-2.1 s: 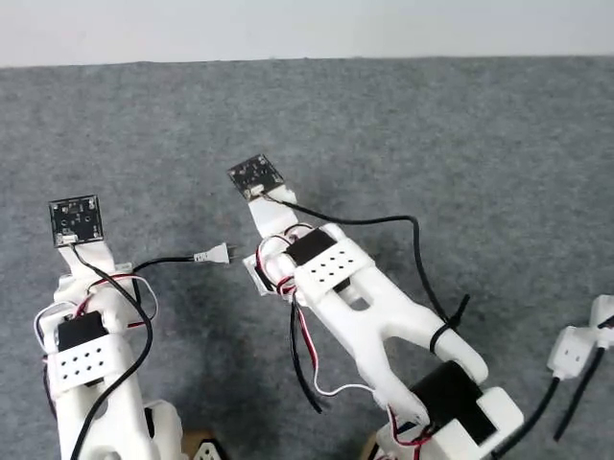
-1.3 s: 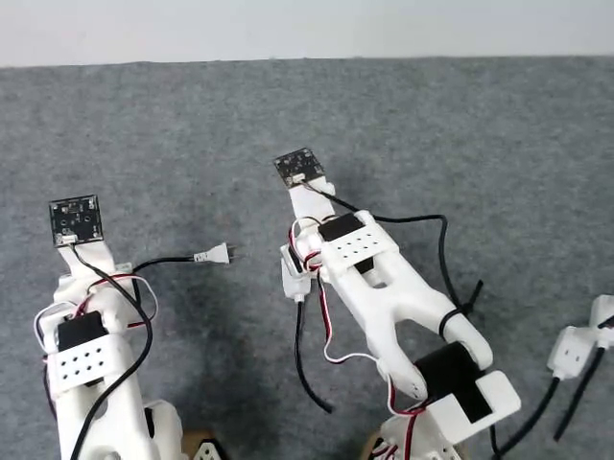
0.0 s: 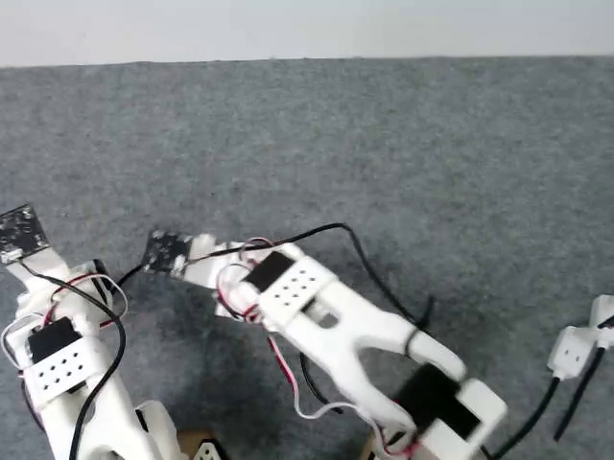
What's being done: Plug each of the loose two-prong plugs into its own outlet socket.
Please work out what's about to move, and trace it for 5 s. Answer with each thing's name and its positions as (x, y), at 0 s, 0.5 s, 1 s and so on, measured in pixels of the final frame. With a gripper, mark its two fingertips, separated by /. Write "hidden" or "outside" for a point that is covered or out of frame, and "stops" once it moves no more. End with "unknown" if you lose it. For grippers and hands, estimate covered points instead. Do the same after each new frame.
white two-prong plug with black cord: (200, 257) (200, 257) (200, 257) (222, 254) (245, 251) (253, 251) stops
left gripper: (84, 309)/(107, 295) (67, 314)/(90, 299) (69, 312)/(92, 297) (77, 319)/(101, 308) (86, 325)/(111, 319) (65, 331)/(88, 316) stops
right gripper: (240, 305)/(249, 268) (209, 285)/(209, 247) (204, 273)/(201, 245) (222, 266)/(227, 247) (240, 259)/(253, 248) (250, 261)/(263, 250) (248, 262)/(260, 250) (248, 262)/(261, 250) (258, 265)/(270, 254) (251, 264)/(263, 252) (250, 263)/(262, 251)

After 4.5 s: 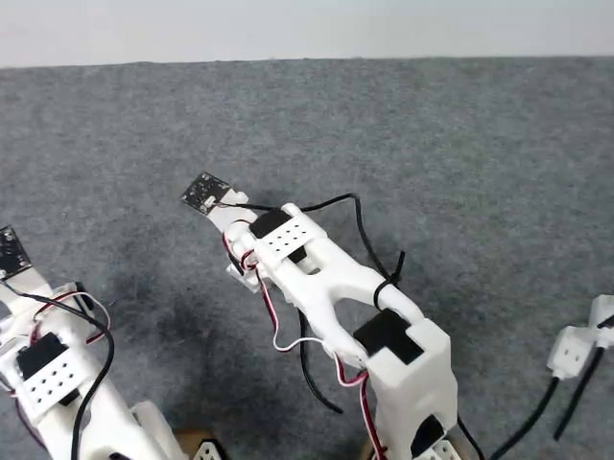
white two-prong plug with black cord: (254, 247) (254, 247) (257, 253) (264, 242) (245, 271) (248, 272) (280, 264) (283, 252) (292, 249) (303, 248) (322, 248)
white outlet socket with black cord: (294, 291) (296, 291) (304, 291) (301, 291) (301, 291) (301, 291) (301, 291) (304, 291) (308, 291) (312, 291) (315, 290)
left gripper: (65, 331)/(88, 316) (65, 331)/(88, 316) (83, 316)/(107, 309) (121, 304)/(143, 303) (155, 296)/(172, 302) (158, 310)/(174, 320) (154, 317)/(170, 326) stops
right gripper: (251, 264)/(263, 252) (250, 263)/(262, 251) (253, 261)/(266, 249) (268, 261)/(281, 251) (251, 299)/(264, 286) (252, 296)/(265, 283) (279, 283)/(292, 272) (287, 276)/(300, 265) (296, 273)/(309, 261) (306, 270)/(319, 259) (323, 268)/(336, 258)

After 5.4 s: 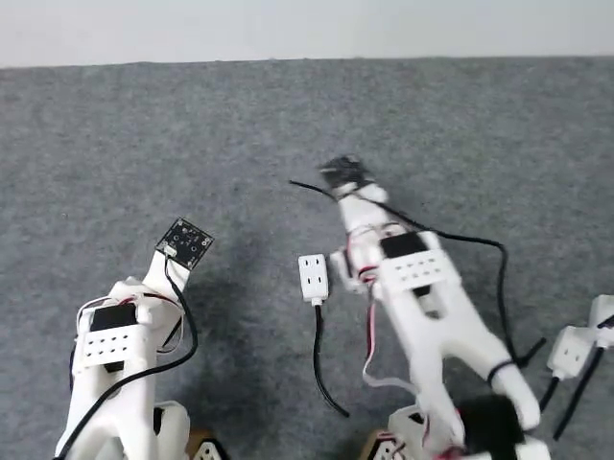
white two-prong plug with black cord: (361, 251) (388, 269) (388, 272) (389, 274) (388, 275) (387, 274) (341, 276) (265, 281) (260, 285) (278, 285) (293, 292)
left gripper: (150, 317)/(165, 327) (150, 317)/(165, 327) (150, 317)/(165, 327) (150, 317)/(165, 327) (150, 317)/(165, 327) (150, 317)/(165, 327) (157, 313)/(172, 323) (170, 305)/(185, 316) (177, 310)/(191, 322) (178, 313)/(191, 325) (167, 305)/(181, 317)
right gripper: (357, 269)/(371, 262) (382, 270)/(396, 266) (383, 274)/(397, 270) (383, 277)/(398, 273) (383, 280)/(397, 275) (381, 278)/(396, 273) (338, 283)/(351, 276) (266, 296)/(278, 285) (257, 298)/(269, 287) (269, 294)/(281, 282) (292, 280)/(304, 268)

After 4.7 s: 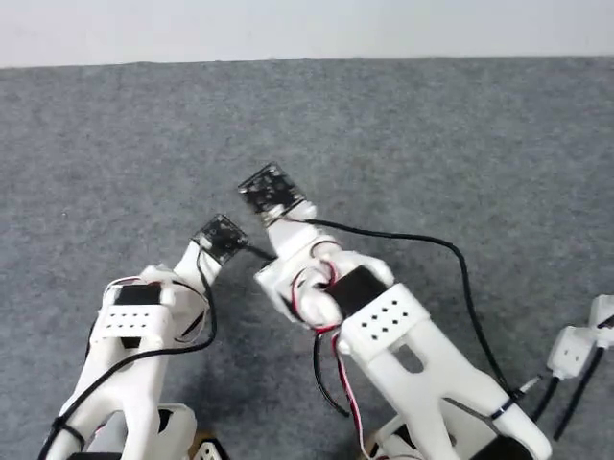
white two-prong plug with black cord: (293, 280) (290, 294) (277, 286) (277, 286) (277, 286) (277, 286) (277, 286) (277, 286) (277, 286) (277, 286) (276, 280)
right gripper: (283, 286)/(296, 274) (297, 276)/(311, 264) (301, 274)/(323, 262) (277, 297)/(304, 285) (272, 294)/(299, 284) (267, 292)/(294, 283) (266, 290)/(290, 284) (265, 288)/(289, 283) (264, 288)/(288, 283) stops

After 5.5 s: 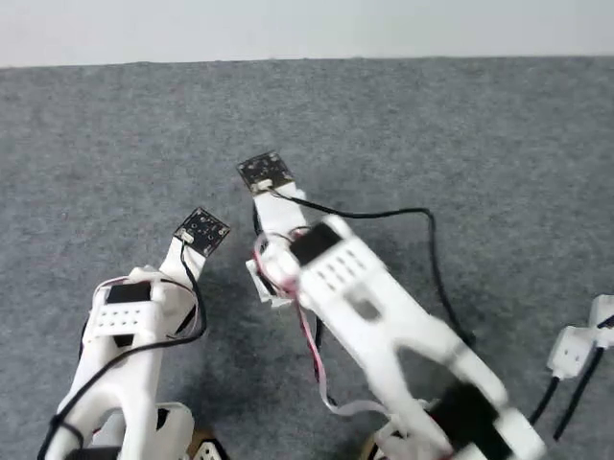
white two-prong plug with black cord: (276, 270) (273, 274) (273, 284) (292, 270) (307, 258) (312, 257) (314, 258) (314, 260) (312, 258) (329, 250) (386, 234)
white outlet socket with black cord: (315, 290) (315, 290) (315, 290) (315, 290) (315, 290) (315, 290) (316, 292) (316, 293) (313, 293) (328, 287) (378, 269)
left gripper: (161, 305)/(175, 316) (174, 287)/(187, 299) (184, 314)/(196, 328) (177, 314)/(189, 328) (171, 314)/(183, 328) (170, 314)/(183, 328) (170, 314)/(182, 328) (170, 314)/(182, 328) (170, 314)/(182, 328) (168, 313)/(181, 326) (162, 306)/(176, 317)
right gripper: (272, 287)/(287, 281) (273, 294)/(289, 287) (270, 300)/(285, 291) (288, 286)/(303, 277) (303, 274)/(318, 265) (307, 273)/(321, 264) (308, 275)/(323, 266) (307, 280)/(323, 270) (301, 285)/(323, 273) (314, 283)/(341, 270) (442, 275)/(468, 278)

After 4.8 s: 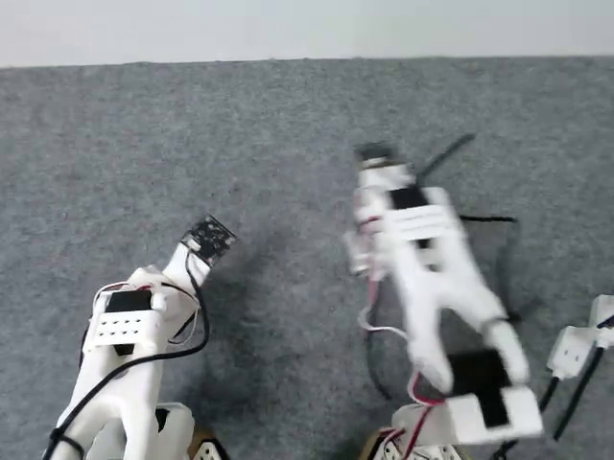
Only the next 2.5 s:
white two-prong plug with black cord: (386, 234) hidden hidden (572, 317) stops
white outlet socket with black cord: (378, 269) hidden hidden (555, 340) stops
second white outlet socket with black cord: (566, 360) hidden hidden (586, 381) stops
left gripper: (163, 309)/(177, 320) (159, 301)/(175, 311) (159, 298)/(175, 307) (152, 302)/(168, 309) (151, 317)/(167, 323) (152, 322)/(167, 328)
right gripper: (366, 264)/(394, 257) (556, 291)/(579, 310) (550, 303)/(581, 327) (493, 338)/(522, 351) (457, 357)/(478, 360) (454, 356)/(472, 356)

